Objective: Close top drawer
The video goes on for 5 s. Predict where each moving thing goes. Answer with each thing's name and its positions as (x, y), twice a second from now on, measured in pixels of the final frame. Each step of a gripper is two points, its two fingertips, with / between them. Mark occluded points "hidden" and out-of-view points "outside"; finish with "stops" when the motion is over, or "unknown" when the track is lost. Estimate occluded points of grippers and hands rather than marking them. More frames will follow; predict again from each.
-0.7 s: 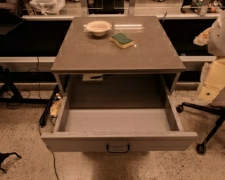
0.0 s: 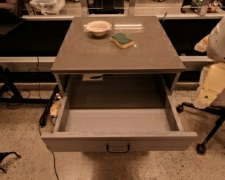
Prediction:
gray top drawer: (118, 112) (118, 112) (118, 112) (118, 112) (118, 112) (118, 111) (118, 108) (118, 106) (118, 105) (117, 101) (117, 95)
robot gripper: (199, 107)/(199, 95) (190, 129)/(190, 119) (183, 146)/(186, 139) (178, 160)/(178, 155) (175, 169)/(172, 164) (170, 169)/(167, 164) (163, 157)/(160, 153) (158, 149)/(155, 145) (157, 140)/(155, 136) (155, 127)/(154, 124) (149, 116)/(148, 112)

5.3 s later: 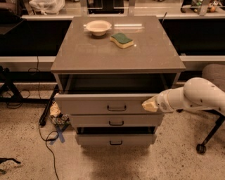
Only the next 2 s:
robot gripper: (144, 107)/(143, 104) (141, 104)/(140, 101) (140, 99)/(139, 97) (147, 103)/(146, 99) (161, 110)/(159, 106)

